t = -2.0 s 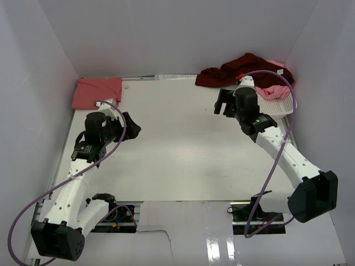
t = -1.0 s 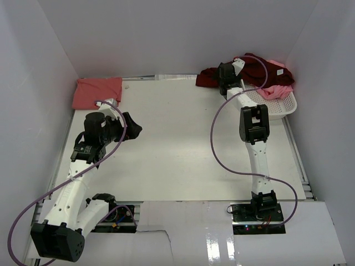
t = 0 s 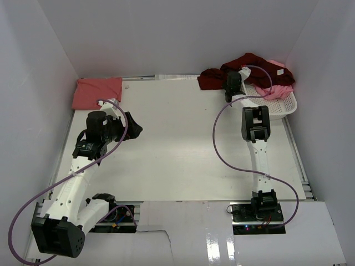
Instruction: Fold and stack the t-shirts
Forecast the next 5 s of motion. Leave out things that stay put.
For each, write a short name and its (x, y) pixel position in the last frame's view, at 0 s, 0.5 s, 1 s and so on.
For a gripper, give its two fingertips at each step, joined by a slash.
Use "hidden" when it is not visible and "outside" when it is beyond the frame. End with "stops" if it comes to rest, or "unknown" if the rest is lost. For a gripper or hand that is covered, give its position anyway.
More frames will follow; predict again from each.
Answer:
dark red t-shirt: (245, 73) (216, 95) (144, 157) (143, 175) (143, 175) (143, 175) (143, 175) (143, 175) (145, 161) (160, 162) (165, 165)
robot's left gripper: (126, 130)/(142, 128) (125, 129)/(141, 127) (124, 129)/(140, 127) (116, 134)/(132, 127) (107, 136)/(119, 124) (105, 137)/(116, 125) (105, 138)/(116, 126) (102, 137)/(113, 125) (102, 137)/(113, 124) (112, 141)/(123, 130) (113, 143)/(124, 132)
robot's right gripper: (227, 82)/(227, 82) (199, 77)/(199, 77) (191, 109)/(204, 106) (180, 172)/(193, 163) (161, 175)/(171, 167) (150, 190)/(157, 182) (148, 202)/(155, 195) (142, 192)/(142, 192) (200, 124)/(200, 124) (219, 162)/(219, 162) (214, 167)/(228, 164)

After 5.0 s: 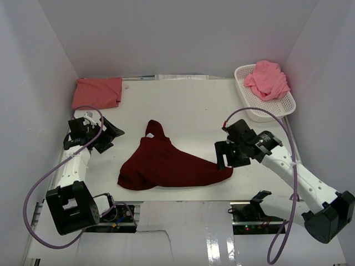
dark red t-shirt: (165, 165) (165, 165) (165, 165) (165, 165) (165, 165) (164, 165) (166, 141) (189, 100) (190, 127) (179, 143) (193, 144)
robot's left gripper: (113, 143)/(123, 132) (111, 144)/(122, 132) (109, 146)/(120, 134) (109, 146)/(120, 134) (109, 146)/(120, 134) (109, 146)/(120, 134) (110, 146)/(121, 134) (146, 132)/(158, 127) (135, 134)/(149, 125) (117, 131)/(129, 119) (120, 134)/(131, 122)
robot's right gripper: (217, 168)/(232, 166) (163, 146)/(173, 141) (141, 136)/(148, 131) (144, 140)/(151, 135) (152, 133)/(160, 128) (154, 139)/(157, 137) (147, 123)/(147, 123) (188, 79)/(188, 79) (165, 99)/(165, 99) (206, 112)/(206, 112) (225, 111)/(225, 111)

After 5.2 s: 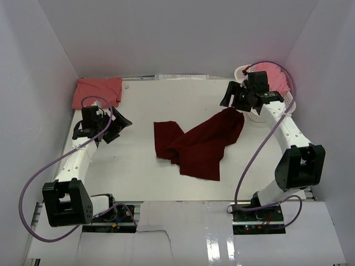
dark red t-shirt: (200, 144) (199, 145) (199, 145) (199, 145) (199, 140) (201, 139) (202, 139) (202, 140) (202, 140) (190, 123) (176, 98)
robot's left gripper: (119, 134)/(131, 123) (119, 135)/(131, 124) (120, 136)/(132, 125) (120, 136)/(132, 126) (126, 136)/(139, 127) (143, 137)/(157, 130) (150, 131)/(162, 123) (154, 125)/(162, 121) (157, 122)/(157, 122) (133, 102)/(133, 102) (77, 70)/(77, 70)
robot's right gripper: (220, 104)/(234, 107) (210, 151)/(225, 151) (215, 178)/(224, 180) (213, 175)/(214, 175) (202, 136)/(202, 136) (227, 99)/(227, 99) (232, 104)/(232, 104) (232, 105)/(232, 105) (232, 107)/(232, 107) (234, 90)/(234, 90) (249, 70)/(249, 70)

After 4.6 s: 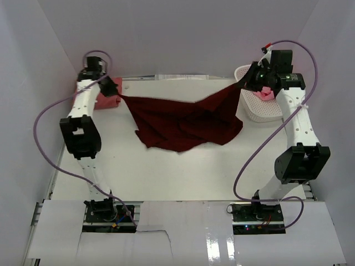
dark red t-shirt: (187, 120) (173, 93) (183, 174) (168, 164) (169, 98) (175, 102) (180, 123) (180, 125) (180, 121) (180, 118) (180, 115)
robot's left gripper: (118, 93)/(118, 93) (74, 73)/(74, 73) (55, 95)/(55, 95) (107, 92)/(107, 92) (98, 58)/(98, 58) (123, 133)/(123, 133) (121, 155)/(121, 155) (120, 162)/(120, 162) (118, 147)/(118, 147) (119, 139)/(119, 139) (118, 131)/(118, 131)
robot's right gripper: (236, 84)/(236, 84) (254, 79)/(254, 79) (272, 127)/(272, 127) (227, 77)/(227, 77) (244, 32)/(244, 32) (224, 133)/(224, 133) (227, 170)/(227, 170) (233, 158)/(233, 158) (235, 136)/(235, 136) (231, 119)/(231, 119) (229, 109)/(229, 109)

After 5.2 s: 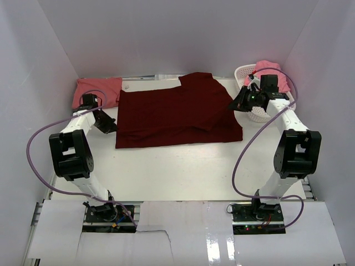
dark red t-shirt: (180, 114) (180, 114) (180, 113) (180, 113) (180, 113) (180, 113) (180, 113) (180, 113) (180, 113) (180, 118) (179, 129)
robot's left gripper: (118, 129)/(118, 129) (118, 128)/(118, 128) (110, 129)/(121, 116) (130, 121)/(143, 111) (129, 123)/(142, 113) (129, 124)/(142, 114) (128, 124)/(142, 114) (132, 130)/(145, 121) (136, 140)/(149, 133) (135, 141)/(149, 134) (137, 163)/(153, 158)
robot's right gripper: (228, 107)/(228, 107) (223, 102)/(223, 102) (217, 105)/(228, 110) (207, 120)/(213, 124) (200, 123)/(205, 126) (201, 121)/(201, 121) (192, 99)/(200, 102) (211, 113)/(215, 113) (222, 133)/(222, 133) (222, 137)/(222, 137) (216, 160)/(216, 160)

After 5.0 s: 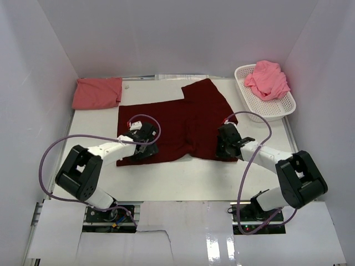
dark red t-shirt: (179, 127) (181, 153) stops
robot's left gripper: (138, 159)/(153, 153) (129, 184)/(146, 177) (135, 163)/(153, 157) (125, 121)/(140, 111) (125, 112)/(139, 103) (124, 114)/(137, 106) (122, 117)/(135, 108) (120, 121)/(132, 113) (121, 122)/(130, 116) (125, 122)/(125, 122) (122, 125)/(129, 120)
robot's right gripper: (217, 156)/(217, 156) (225, 188)/(225, 188) (221, 170)/(228, 169) (214, 110)/(228, 112) (215, 100)/(224, 101) (213, 99)/(219, 99) (213, 99)/(215, 99) stops

